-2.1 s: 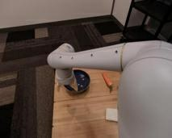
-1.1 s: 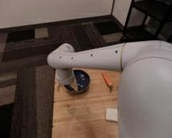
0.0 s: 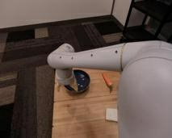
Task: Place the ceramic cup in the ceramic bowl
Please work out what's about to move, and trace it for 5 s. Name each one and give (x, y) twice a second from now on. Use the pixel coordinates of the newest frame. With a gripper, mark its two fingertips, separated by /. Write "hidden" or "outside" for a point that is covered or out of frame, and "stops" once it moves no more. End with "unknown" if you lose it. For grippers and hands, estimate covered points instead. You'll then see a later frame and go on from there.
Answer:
robot's right gripper: (60, 90)/(77, 89) (60, 90)/(77, 89) (60, 90)/(77, 89) (60, 90)/(77, 89) (60, 90)/(77, 89) (63, 90)/(79, 88) (73, 84)/(90, 84) (91, 75)/(107, 75) (90, 75)/(106, 75) (92, 73)/(109, 74) (102, 69)/(118, 68)

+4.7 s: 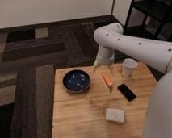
white cup: (129, 67) (129, 67) (129, 67) (129, 67) (129, 67) (129, 68) (129, 68) (130, 68) (130, 68) (127, 65) (122, 60)
robot's right gripper: (96, 71)/(112, 71) (107, 69)/(123, 67) (117, 69)/(129, 60) (117, 68)/(129, 59) (121, 69)/(133, 60) (121, 70)/(133, 62) (120, 70)/(129, 62) (120, 72)/(128, 64) (122, 70)/(126, 66) (125, 65)/(125, 65) (116, 60)/(117, 59)

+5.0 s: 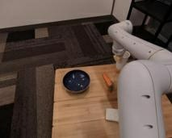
white cup: (122, 60) (110, 56) (94, 58) (94, 58) (90, 57) (77, 58) (75, 65) (72, 71) (73, 75) (75, 76) (74, 77)
robot's right gripper: (116, 60)/(117, 59) (104, 59)/(104, 58) (91, 61)/(92, 60) (91, 61)/(92, 60) (86, 60)/(86, 59) (75, 62)/(74, 61) (71, 69)/(71, 68) (70, 75)/(70, 74) (73, 78)/(73, 77) (74, 79)/(73, 78) (74, 81)/(73, 77)

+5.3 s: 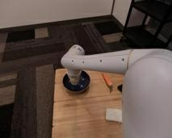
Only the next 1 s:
robot's right gripper: (74, 85)/(73, 74) (74, 87)/(73, 71) (75, 84)/(73, 67)

